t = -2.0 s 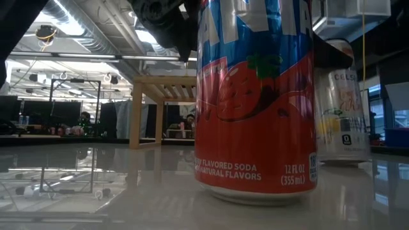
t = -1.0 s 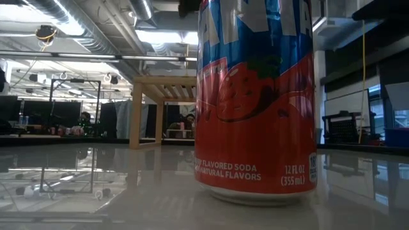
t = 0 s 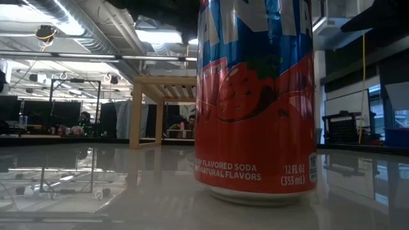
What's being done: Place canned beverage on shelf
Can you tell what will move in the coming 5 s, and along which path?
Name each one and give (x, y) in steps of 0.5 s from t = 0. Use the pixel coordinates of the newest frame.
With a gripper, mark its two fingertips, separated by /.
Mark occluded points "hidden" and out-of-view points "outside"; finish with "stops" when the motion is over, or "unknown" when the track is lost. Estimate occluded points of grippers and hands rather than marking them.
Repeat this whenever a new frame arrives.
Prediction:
robot's left gripper: (218, 32)/(220, 23) (216, 36)/(219, 26) (216, 36)/(220, 25) (217, 32)/(222, 19) outside outside outside outside outside outside outside
robot's right gripper: outside/(342, 20) outside/(342, 19) outside/(342, 19) outside/(342, 19) outside/(343, 18) outside/(344, 10) outside/(358, 13) outside/(362, 14) outside/(365, 17) stops

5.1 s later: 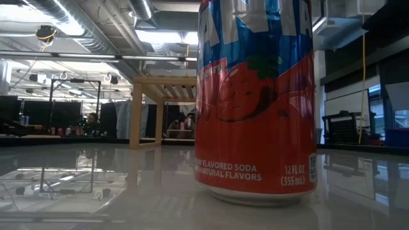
red and blue Fanta can: hidden hidden hidden hidden (89, 0) (138, 53) (148, 97) (151, 110) (154, 112) stops
robot's left gripper: outside outside outside outside outside (140, 47)/(132, 29) (150, 86)/(146, 76) (154, 98)/(149, 90) (157, 99)/(151, 90) (162, 31)/(157, 13) (139, 45)/(140, 21)
robot's right gripper: outside/(367, 17) outside/(368, 18) outside/(368, 18) outside/(369, 21) outside/(364, 20) outside/(361, 16) outside/(359, 16) stops

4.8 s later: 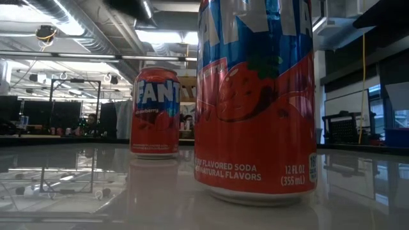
red and blue Fanta can: (155, 113) (155, 113) (155, 113) (155, 113) (155, 113) (155, 113) (160, 113) (164, 113) (167, 113) (174, 114) (190, 64)
robot's left gripper: (151, 23)/outside (137, 62)/(133, 45) (140, 60)/(142, 43) (129, 46)/outside (101, 50)/outside (117, 102)/(105, 72) (144, 114)/(141, 101) (162, 117)/(167, 95) (169, 109)/(180, 86) (172, 123)/(180, 110) (200, 93)/(209, 73)
robot's right gripper: outside/(357, 16) outside/(357, 18) outside/(357, 18) outside/(355, 20) outside/(346, 28) (337, 4)/(339, 38) (338, 3)/(339, 37) (339, 2)/(340, 38) (343, 2)/(343, 39) outside/(342, 37) outside/(343, 35)

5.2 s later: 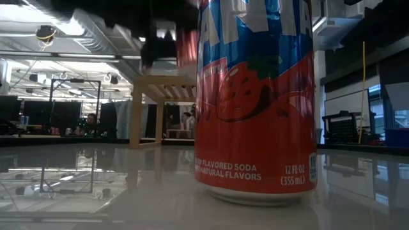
red and blue Fanta can: (196, 40) (188, 38) (180, 37) (187, 54) (188, 58) stops
robot's left gripper: (201, 55)/(209, 30) (183, 18)/outside (182, 44)/(184, 33) (189, 60)/(191, 51) (193, 67)/(195, 58) (193, 68)/(195, 57) (188, 48)/(191, 38) (176, 7)/outside outside outside outside
robot's right gripper: outside/(343, 35) outside/(337, 33) outside/(333, 30) outside/(329, 26) outside/(328, 26) outside/(328, 26) outside/(328, 26) outside/(328, 26) outside/(330, 27) outside/(324, 12) outside/(336, 28)

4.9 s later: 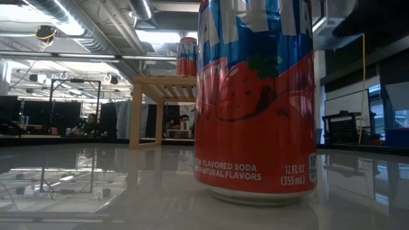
red and blue Fanta can: (255, 91) (255, 91) (255, 91) (273, 83) (259, 80) (247, 72) hidden hidden (167, 0) (174, 20) (182, 39)
robot's left gripper: outside outside (204, 106)/(206, 61) (249, 93)/(277, 11) (264, 68)/outside (257, 64)/outside outside outside outside (182, 33)/(192, 19) (188, 50)/(200, 39)
robot's right gripper: outside/(335, 24) outside/(328, 39) (352, 26)/(311, 82) (309, 44)/(286, 95) (285, 43)/(275, 95) (287, 16)/(276, 73) outside outside outside/(270, 7) outside/(268, 15) outside/(268, 17)

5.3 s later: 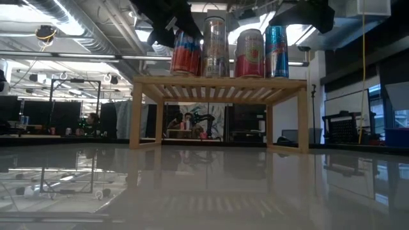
robot's left gripper: (188, 49)/(199, 39) (187, 51)/(201, 39) (188, 43)/(202, 29) (179, 17)/outside outside outside outside (106, 13)/(101, 7) (102, 39)/(98, 34) (107, 43)/(104, 38) (111, 52)/(109, 48)
robot's right gripper: outside/(268, 17) outside/(269, 18) outside/(269, 18) outside/(269, 19) outside outside outside outside outside (328, 27)/(324, 32) (325, 51)/(322, 55)

